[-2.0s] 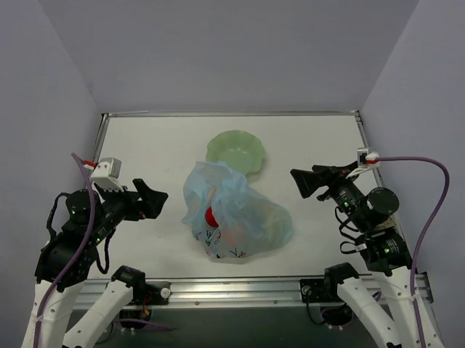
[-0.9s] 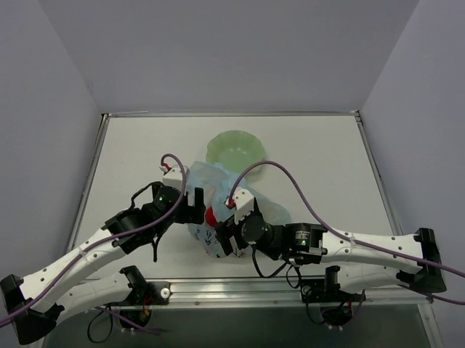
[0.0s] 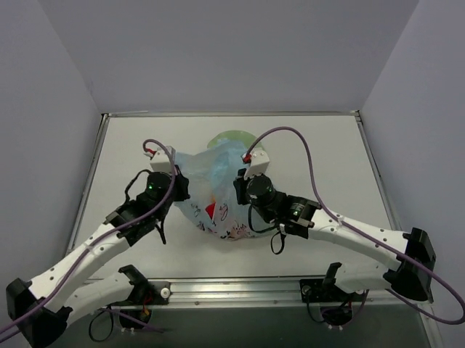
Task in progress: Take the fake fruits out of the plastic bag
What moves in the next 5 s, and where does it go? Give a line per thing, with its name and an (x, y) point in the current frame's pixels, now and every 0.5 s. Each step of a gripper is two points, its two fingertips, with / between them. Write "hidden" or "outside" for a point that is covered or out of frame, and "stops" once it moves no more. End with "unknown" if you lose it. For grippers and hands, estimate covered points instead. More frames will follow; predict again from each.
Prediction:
light blue plastic bag: (222, 193) (214, 179) (219, 194) (224, 208) (229, 221) (239, 224) (235, 227) (231, 228) (233, 227) (235, 226) (238, 225)
dark red plum: hidden hidden hidden hidden hidden (235, 221) hidden hidden hidden (227, 183) hidden
yellow banana bunch: hidden hidden hidden hidden (227, 214) (236, 218) (233, 219) (232, 221) (235, 218) (239, 215) (240, 215)
orange: hidden (197, 196) (206, 209) (215, 223) (224, 234) hidden hidden hidden hidden hidden hidden
robot's left gripper: (187, 180)/(187, 180) (184, 168)/(184, 168) (190, 200)/(190, 200) (194, 211)/(194, 211) (189, 220)/(198, 219) (202, 230)/(218, 231) (201, 233)/(201, 233) (201, 242)/(201, 242) (205, 236)/(205, 236) stops
robot's right gripper: (233, 182)/(233, 182) (250, 161)/(250, 161) (276, 203)/(287, 204) (233, 191)/(242, 187) (227, 220)/(228, 219) (234, 237)/(242, 234) (227, 217)/(244, 213) (226, 226)/(239, 224) (221, 221)/(233, 218) (221, 187)/(233, 184) (235, 148)/(247, 147)

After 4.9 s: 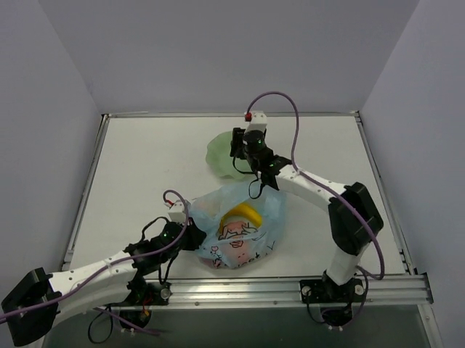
light blue plastic bag: (238, 225) (239, 225) (238, 221) (236, 219) (234, 217) (237, 217) (232, 217) (227, 221) (228, 216) (229, 224) (230, 227)
yellow banana bunch: (240, 215) (240, 216) (237, 213) (236, 212) (236, 209) (239, 212) (239, 214) (234, 221) (230, 233) (220, 165) (229, 142)
peach: hidden hidden hidden hidden hidden (227, 215) (224, 213) (222, 216) (224, 208) (232, 211) (237, 213)
orange: hidden hidden hidden hidden (232, 228) (234, 232) (228, 234) (221, 239) hidden (219, 241) (219, 241)
robot's left gripper: (206, 233)/(206, 233) (205, 231)/(205, 231) (204, 223)/(204, 223) (203, 224)/(203, 224) (202, 224)/(202, 224) (204, 215)/(204, 215) (196, 202)/(196, 202) (187, 204)/(187, 204) (189, 199)/(189, 199) (194, 215)/(194, 215) (195, 221)/(195, 221)
robot's right gripper: (232, 142)/(244, 142) (231, 142)/(249, 139) (232, 210)/(234, 209) (228, 207)/(243, 198) (230, 212)/(241, 203) (232, 200)/(238, 196) (238, 216)/(245, 212) (239, 220)/(246, 217) (233, 233)/(239, 229) (212, 164)/(218, 159) (239, 140)/(246, 138)

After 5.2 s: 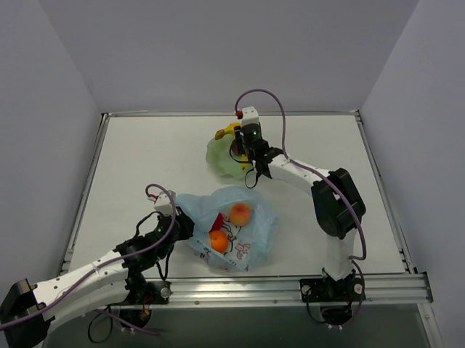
light blue plastic bag: (230, 227) (230, 227) (227, 224) (228, 222) (230, 220) (233, 219) (226, 218) (223, 216) (225, 215) (230, 214) (236, 217)
dark red plum: (238, 148) (233, 155) (231, 154) (231, 154) (231, 154) (231, 154) (231, 154) (231, 154) (228, 156) (224, 159) (225, 157)
peach: (240, 214) (240, 214) (237, 217) hidden (234, 218) (231, 217) (240, 159) (250, 145) (248, 153) (241, 162) (239, 162)
red apple: (216, 222) (216, 222) (214, 223) (214, 222) (215, 222) (212, 225) (203, 224) (198, 225) (201, 226) (208, 226) hidden
orange: (219, 241) (219, 241) (217, 240) (219, 239) (221, 236) (220, 236) (217, 235) (215, 235) (216, 235) (219, 234) (226, 232)
robot's left gripper: (194, 220)/(194, 220) (193, 219)/(193, 219) (190, 213)/(190, 213) (191, 213)/(191, 213) (194, 215)/(194, 215) (193, 214)/(193, 214) (183, 216)/(183, 216) (175, 224)/(175, 224) (181, 221)/(181, 221) (194, 215)/(194, 215) (214, 202)/(214, 202)
robot's right gripper: (242, 140)/(249, 138) (240, 134)/(254, 132) (213, 221)/(215, 219) (232, 214)/(251, 210) (224, 207)/(241, 204) (215, 232)/(233, 223) (216, 198)/(235, 188) (243, 139)/(261, 138) (234, 144)/(251, 144) (241, 131)/(264, 132) (241, 169)/(245, 167)

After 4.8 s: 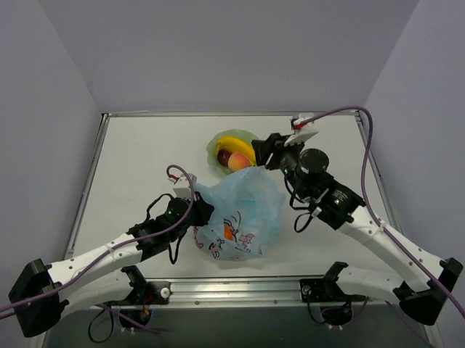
light blue plastic bag: (240, 214) (229, 223) (227, 223) (226, 223) (226, 224) (227, 224) (237, 226) (242, 225) (243, 223) (237, 221) (233, 222)
red apple: hidden (234, 217) hidden hidden (230, 217) (223, 206) (228, 170) (230, 156) stops
orange: (228, 231) (223, 235) (222, 237) (221, 238) (222, 238) (223, 238) (228, 238) stops
robot's left gripper: (213, 207)/(213, 207) (193, 223)/(193, 223) (191, 228)/(191, 228) (193, 228)/(193, 228) (194, 228)/(194, 228) (196, 227)/(196, 227) (203, 230)/(203, 230) (206, 226)/(206, 226) (204, 223)/(204, 223) (197, 222)/(197, 222) (193, 230)/(193, 230)
robot's right gripper: (254, 140)/(264, 139) (229, 222)/(230, 221) (221, 224)/(239, 215) (223, 219)/(242, 212) (225, 223)/(239, 216) (219, 206)/(232, 197) (222, 153)/(236, 149) (221, 151)/(241, 146) (226, 142)/(248, 137) (223, 235)/(224, 234) (216, 237)/(237, 226)

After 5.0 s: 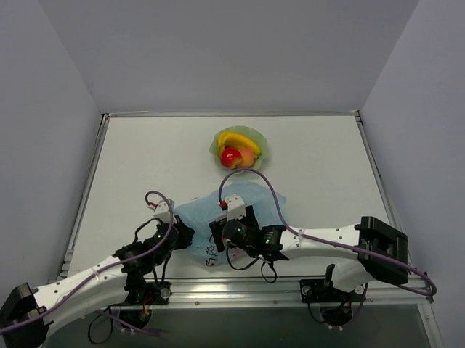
light blue plastic bag: (232, 223) (232, 223) (231, 223) (239, 224) (245, 225) (248, 224) (250, 224) (252, 221) stops
orange: (227, 236) (232, 234) (232, 201) (250, 140) (244, 140) stops
robot's left gripper: (193, 230)/(193, 230) (195, 230)/(195, 230) (194, 229)/(194, 229) (197, 231)/(197, 231) (207, 230)/(207, 230) (211, 227)/(211, 227) (212, 225)/(212, 225) (209, 218)/(211, 218) (188, 204)/(211, 205) (127, 187)/(154, 181) (119, 195)/(147, 190)
robot's right gripper: (216, 237)/(237, 226) (217, 233)/(233, 225) (220, 200)/(236, 192) (241, 131)/(258, 130) (237, 131)/(253, 131) (234, 132)/(250, 131) (231, 133)/(252, 133) (238, 122)/(262, 123) (268, 141)/(292, 142) (312, 170)/(334, 177) (319, 175)/(341, 186)

